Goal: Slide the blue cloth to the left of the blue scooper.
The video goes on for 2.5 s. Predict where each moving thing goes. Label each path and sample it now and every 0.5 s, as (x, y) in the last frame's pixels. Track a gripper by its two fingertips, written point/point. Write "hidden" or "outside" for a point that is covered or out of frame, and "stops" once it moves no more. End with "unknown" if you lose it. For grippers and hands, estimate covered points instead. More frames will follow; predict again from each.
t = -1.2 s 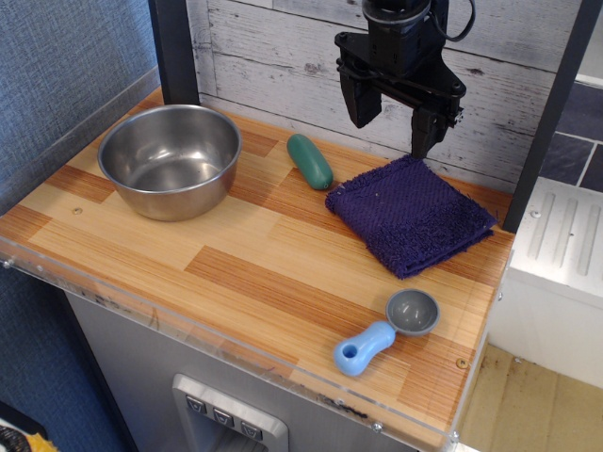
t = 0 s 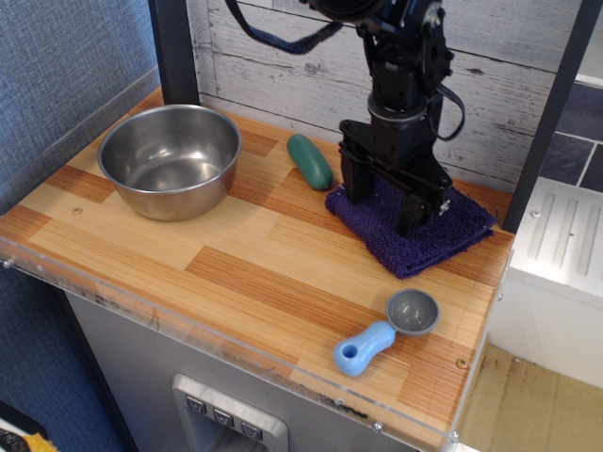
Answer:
dark blue cloth: (410, 217) (400, 223) (373, 234) (319, 251) (276, 270) (258, 280)
black robot gripper: (356, 202)/(407, 234) (347, 211)/(397, 244) (320, 224)/(370, 258) (264, 244)/(317, 278) (217, 259)/(272, 293) (195, 257)/(253, 292)

